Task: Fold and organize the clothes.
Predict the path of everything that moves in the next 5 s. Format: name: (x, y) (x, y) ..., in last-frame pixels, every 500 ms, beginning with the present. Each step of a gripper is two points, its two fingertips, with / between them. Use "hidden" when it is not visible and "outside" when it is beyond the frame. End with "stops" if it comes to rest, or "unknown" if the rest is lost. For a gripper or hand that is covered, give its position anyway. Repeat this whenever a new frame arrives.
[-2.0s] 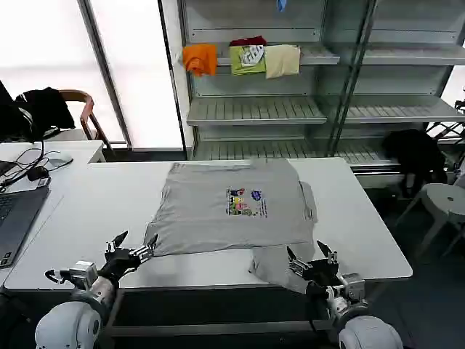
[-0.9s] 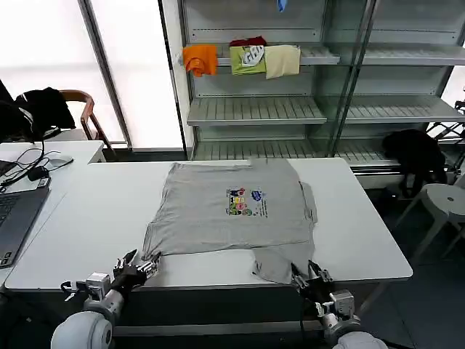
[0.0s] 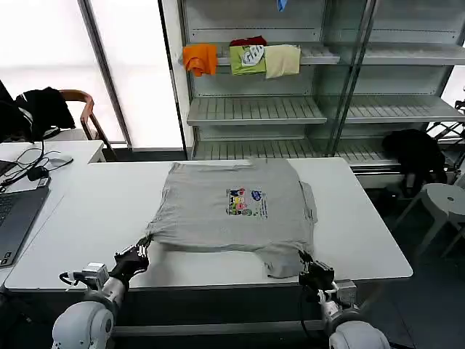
grey printed shirt: (237, 212) (236, 199) (236, 193) (235, 192) (235, 192) (235, 192) (235, 192) (235, 192) (236, 192) (238, 194) (237, 201)
robot's left gripper: (150, 233)/(150, 233) (153, 206)/(153, 206) (158, 198)/(158, 198) (148, 198)/(169, 195) (146, 197)/(168, 195) (147, 206)/(169, 206) (146, 214)/(169, 215) (147, 216)/(169, 216) (163, 219)/(163, 219) (164, 218)/(164, 218) (157, 221)/(157, 221)
robot's right gripper: (300, 239)/(300, 239) (294, 199)/(294, 199) (284, 182)/(284, 182) (272, 179)/(293, 177) (280, 168)/(301, 166) (296, 183)/(318, 181) (304, 208)/(327, 206) (306, 215)/(310, 214) (307, 217)/(307, 217) (309, 220)/(309, 220) (313, 225)/(313, 225)

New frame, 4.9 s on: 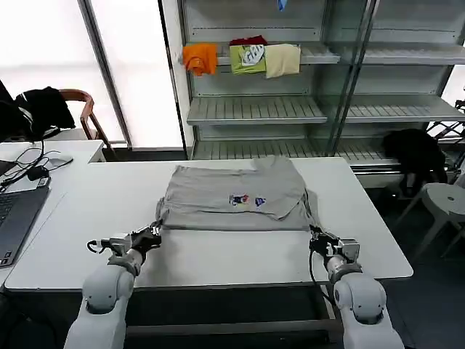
grey printed shirt: (238, 198) (233, 216) (227, 233) stops
robot's left gripper: (160, 219)/(160, 219) (145, 242)/(145, 242) (129, 261)/(143, 262) (108, 261)/(137, 261) (113, 226)/(140, 227) (144, 193)/(167, 195) (151, 187)/(172, 188) (154, 194)/(174, 195) (153, 195)/(164, 196) (161, 198)/(161, 198) (161, 196)/(161, 196)
robot's right gripper: (312, 223)/(312, 223) (313, 243)/(313, 243) (308, 261)/(308, 261) (308, 256)/(336, 252) (298, 217)/(324, 212) (273, 181)/(294, 178) (265, 176)/(284, 173) (266, 179)/(284, 177) (273, 181)/(273, 181) (271, 183)/(271, 183) (269, 174)/(269, 174)

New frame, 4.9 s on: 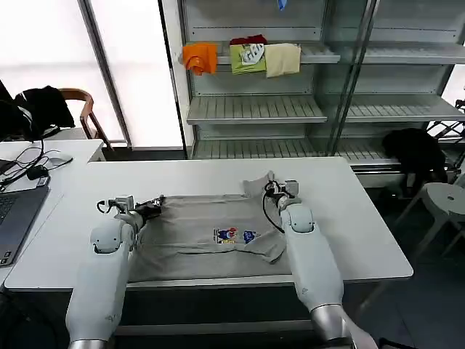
grey printed shirt: (226, 236) (224, 235) (222, 239) (222, 246) (222, 251) (222, 252) (222, 252) (223, 251) (225, 250) (198, 245) (150, 237)
robot's left gripper: (163, 197)/(163, 197) (156, 189)/(156, 189) (153, 200)/(154, 200) (148, 215)/(149, 215) (147, 229)/(149, 229) (134, 233)/(156, 234) (127, 241)/(150, 241) (137, 245)/(139, 245) (145, 246)/(145, 246) (127, 228)/(127, 228) (67, 199)/(67, 199)
robot's right gripper: (270, 177)/(270, 177) (263, 173)/(263, 173) (278, 192)/(278, 192) (294, 212)/(294, 212) (285, 229)/(309, 226) (298, 233)/(324, 229) (314, 206)/(341, 206) (318, 194)/(345, 195) (323, 190)/(350, 191) (328, 190)/(355, 192) (325, 193)/(351, 195)

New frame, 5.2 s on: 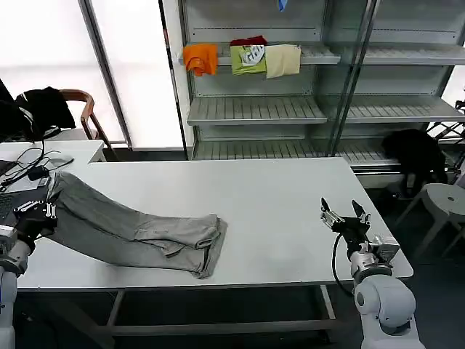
grey printed shirt: (131, 233) (151, 236) (172, 239) (178, 242) (179, 243) (179, 244) (179, 244) (180, 244) (182, 244) (167, 238) (116, 220)
robot's left gripper: (56, 192)/(57, 192) (106, 190)/(106, 190) (171, 204)/(171, 204) (203, 225)/(204, 226) (206, 232)/(228, 240) (189, 214)/(212, 220) (143, 219)/(166, 222) (134, 229)/(150, 230) (151, 234)/(152, 234) (148, 227)/(149, 227) (91, 205)/(91, 205)
robot's right gripper: (325, 195)/(351, 197) (325, 200)/(352, 202) (326, 204)/(353, 206) (326, 205)/(352, 207) (323, 207)/(348, 209) (322, 207)/(348, 209) (320, 209)/(346, 210) (321, 209)/(347, 210) (322, 208)/(347, 210) (323, 209)/(348, 210) (321, 207)/(346, 207)

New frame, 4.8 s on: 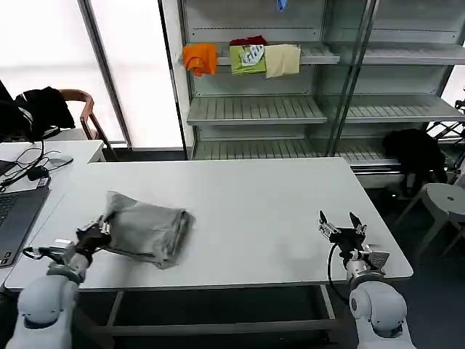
grey printed shirt: (144, 230) (75, 205) (113, 215) (149, 224) (169, 227) (169, 227) (169, 227) (169, 227) (171, 226) (181, 223) (210, 220)
robot's left gripper: (121, 215)/(122, 215) (57, 181)/(58, 182) (97, 189)/(98, 189) (177, 208)/(185, 212) (218, 198)/(240, 208) (212, 181)/(235, 189) (157, 187)/(183, 192) (132, 200)/(159, 203) (130, 204)/(156, 206) (130, 206)/(156, 208) (135, 208)/(160, 209)
robot's right gripper: (323, 209)/(349, 210) (317, 205)/(342, 205) (315, 204)/(341, 204) (320, 205)/(346, 204) (315, 207)/(341, 205) (282, 209)/(305, 208) (219, 209)/(239, 208) (202, 220)/(219, 219) (207, 224)/(207, 224) (215, 210)/(215, 210) (230, 197)/(230, 197)

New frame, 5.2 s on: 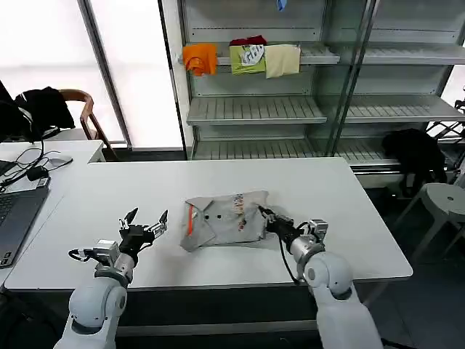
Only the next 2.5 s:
grey printed shirt: (225, 220) (234, 222) (243, 223) stops
robot's left gripper: (138, 208)/(163, 209) (138, 211)/(163, 212) (137, 211)/(163, 212) (134, 210)/(160, 210) (135, 217)/(160, 216) (137, 217)/(162, 215)
robot's right gripper: (251, 203)/(251, 203) (267, 210)/(288, 207) (286, 216)/(308, 211) (324, 215)/(350, 209) (337, 213)/(366, 207) (339, 208)/(369, 203)

